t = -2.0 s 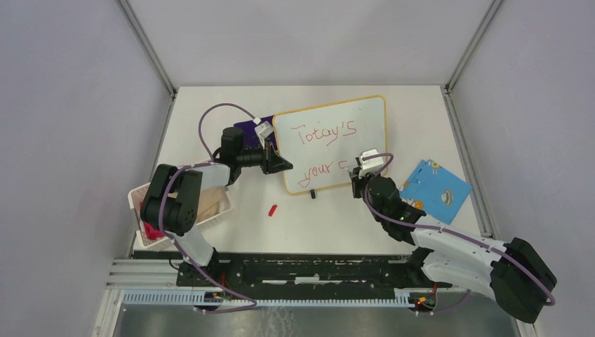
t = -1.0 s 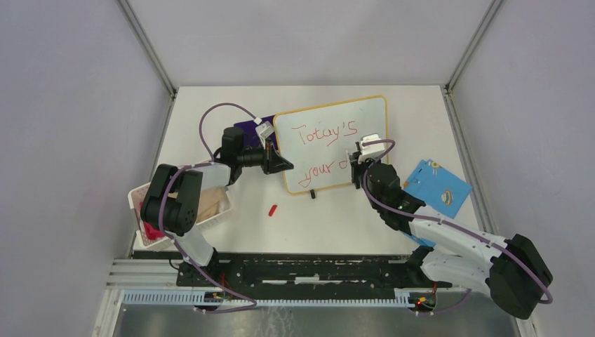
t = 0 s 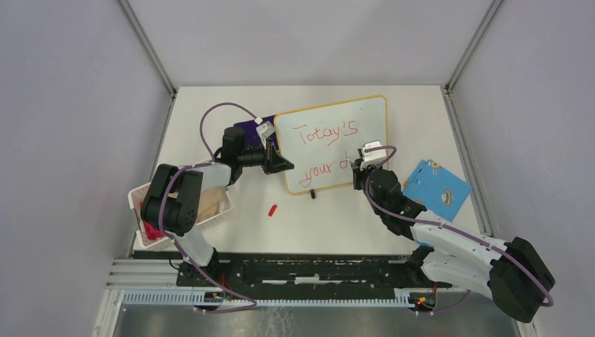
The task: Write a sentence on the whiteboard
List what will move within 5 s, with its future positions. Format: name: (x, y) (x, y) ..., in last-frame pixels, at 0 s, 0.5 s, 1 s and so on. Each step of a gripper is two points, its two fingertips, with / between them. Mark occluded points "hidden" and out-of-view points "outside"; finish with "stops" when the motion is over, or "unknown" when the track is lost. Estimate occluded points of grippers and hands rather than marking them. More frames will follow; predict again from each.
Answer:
robot's right gripper: (354, 163)/(356, 162) (356, 169)/(358, 169) (358, 170)/(361, 169) (362, 167)/(365, 166) (361, 163)/(363, 162) (357, 164)/(360, 164) (360, 169)/(363, 168) (362, 164)/(364, 164) (362, 162)/(364, 162) (362, 165)/(364, 165) (365, 168)/(367, 168)

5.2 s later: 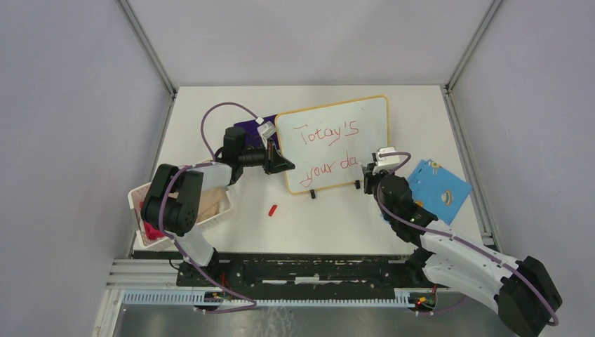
robot's right gripper: (365, 167)/(368, 166) (364, 162)/(367, 161) (365, 161)/(367, 161) (366, 165)/(369, 164) (369, 166)/(372, 165) (370, 158)/(373, 158) (370, 159)/(372, 159) (370, 164)/(372, 163) (368, 169)/(371, 168) (366, 174)/(368, 174) (359, 178)/(361, 178)

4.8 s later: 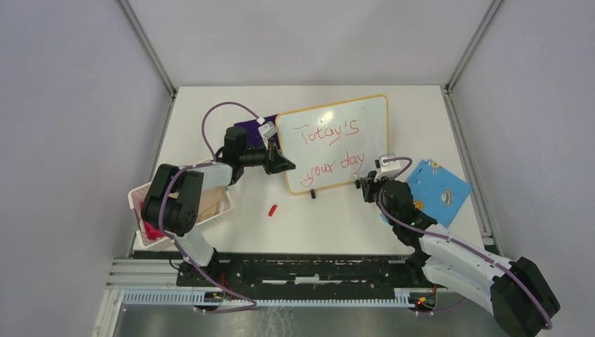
white marker pen: (363, 181) (360, 177) (379, 176) (387, 173) (382, 163) (381, 166) stops
robot's right gripper: (362, 178)/(364, 177) (360, 174)/(362, 173) (395, 160)/(397, 160) (388, 173)/(390, 173) (384, 160)/(386, 160) (383, 167)/(385, 167) stops

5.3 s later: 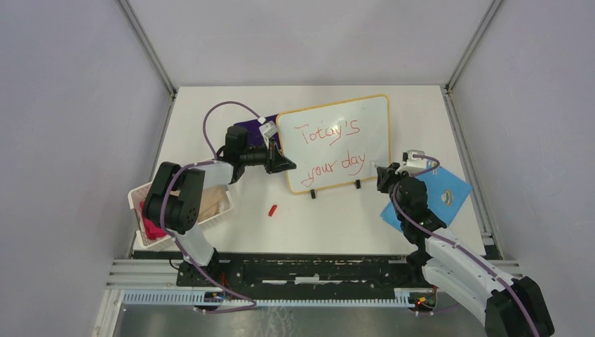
white marker pen: (378, 168) (378, 168) (379, 168) (380, 168) (381, 168) (377, 175) (374, 182) stops
robot's left gripper: (295, 165)/(296, 166) (295, 165)/(296, 166) (295, 165)/(296, 166) (295, 165)/(296, 166) (295, 165)/(296, 166) (295, 165)/(296, 166) (295, 165)/(296, 166) (296, 166)/(298, 169) (292, 174)/(296, 177) (288, 175)/(295, 180) (278, 166)/(293, 175)
robot's right gripper: (380, 167)/(382, 167) (380, 167)/(382, 167) (380, 167)/(382, 167) (382, 167)/(384, 168) (383, 168)/(385, 168) (380, 171)/(382, 171) (375, 180)/(377, 180) stops

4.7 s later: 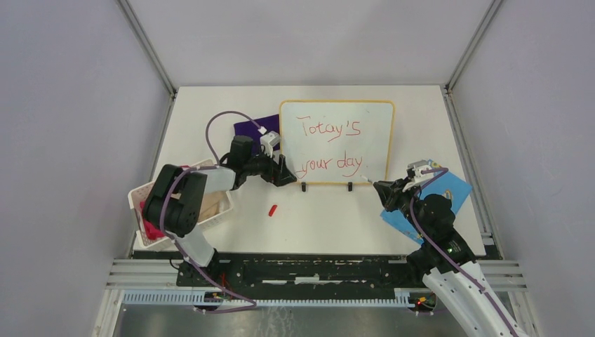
white marker pen: (374, 183) (373, 183) (372, 180) (371, 170) (372, 164) (374, 162) (378, 164) stops
robot's left gripper: (283, 170)/(296, 178) (268, 166)/(285, 174) (215, 154)/(240, 146) (213, 159)/(239, 154) (240, 175)/(265, 177) (253, 183)/(279, 188) (259, 184)/(284, 189) (266, 199)/(288, 205) (267, 208)/(282, 212) (271, 209)/(281, 212) (273, 208)/(279, 209)
robot's right gripper: (375, 183)/(378, 182) (375, 182)/(377, 181) (376, 178)/(379, 177) (369, 168)/(372, 167) (370, 162)/(373, 161) (377, 162)/(379, 161) (380, 163)/(382, 162) stops

